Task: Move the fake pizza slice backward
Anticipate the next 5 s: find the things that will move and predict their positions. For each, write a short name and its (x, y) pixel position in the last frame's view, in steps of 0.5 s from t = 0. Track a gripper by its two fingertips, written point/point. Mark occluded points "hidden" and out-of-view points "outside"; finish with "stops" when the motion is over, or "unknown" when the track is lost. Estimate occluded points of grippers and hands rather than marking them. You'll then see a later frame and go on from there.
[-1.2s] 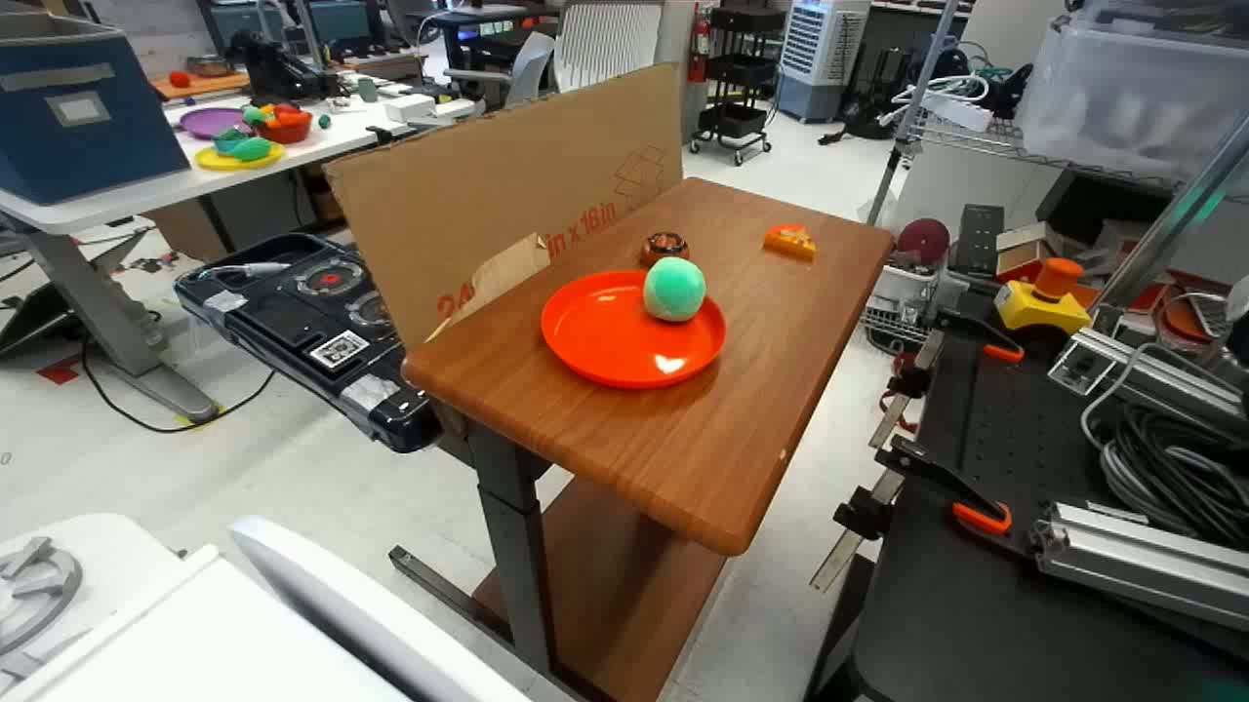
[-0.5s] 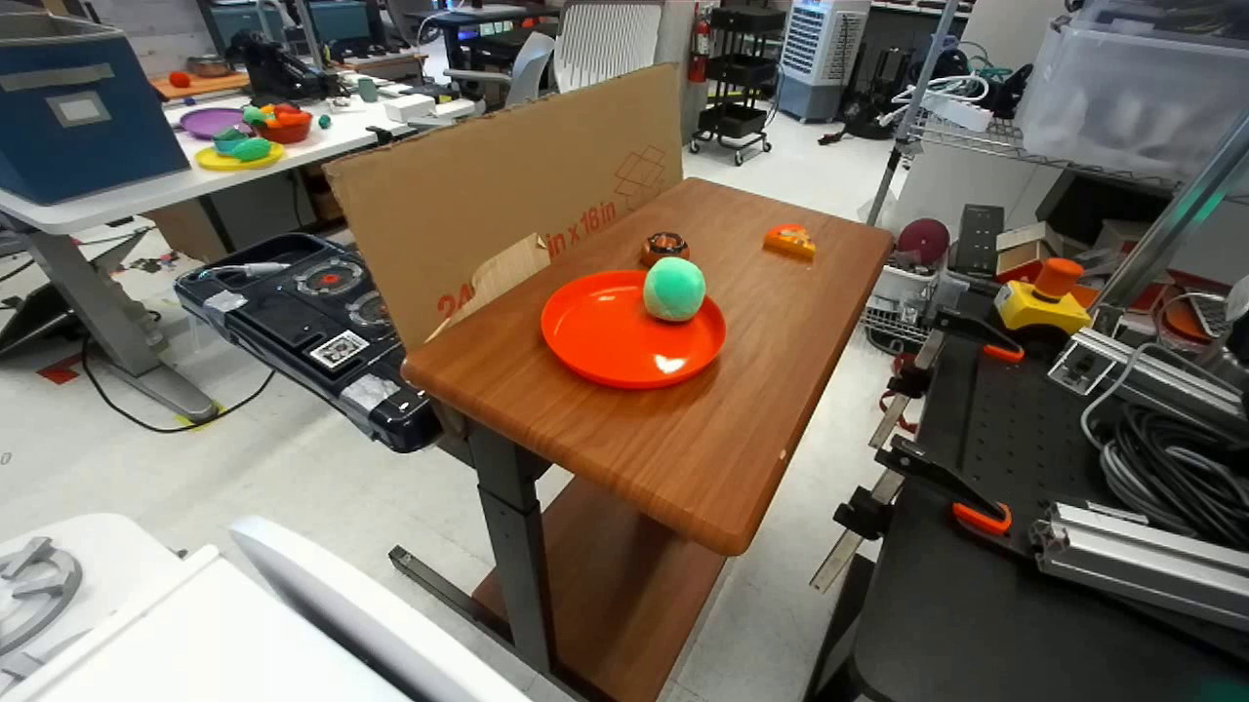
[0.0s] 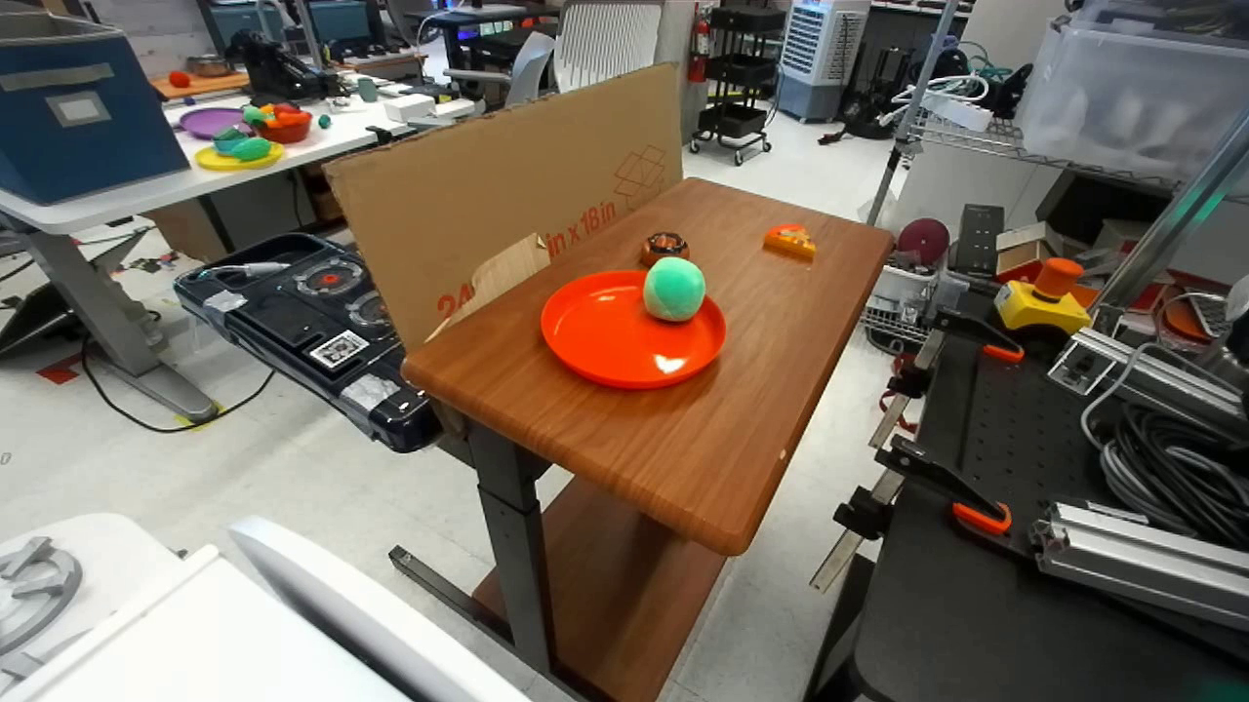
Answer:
orange toy pizza slice: (790, 242) (790, 242) (790, 242) (790, 242) (790, 241) (790, 241) (790, 240) (786, 221) (760, 165) (741, 166) (726, 190)
black robot gripper: outside (1068, 20)/(1100, 8) (930, 115)/(976, 102) (832, 152)/(884, 140) (801, 182)/(849, 170) (784, 213)/(827, 200) (767, 244)/(805, 230) (760, 229)/(797, 217) (734, 172)/(774, 164) (717, 171)/(758, 165) (704, 194)/(745, 188)

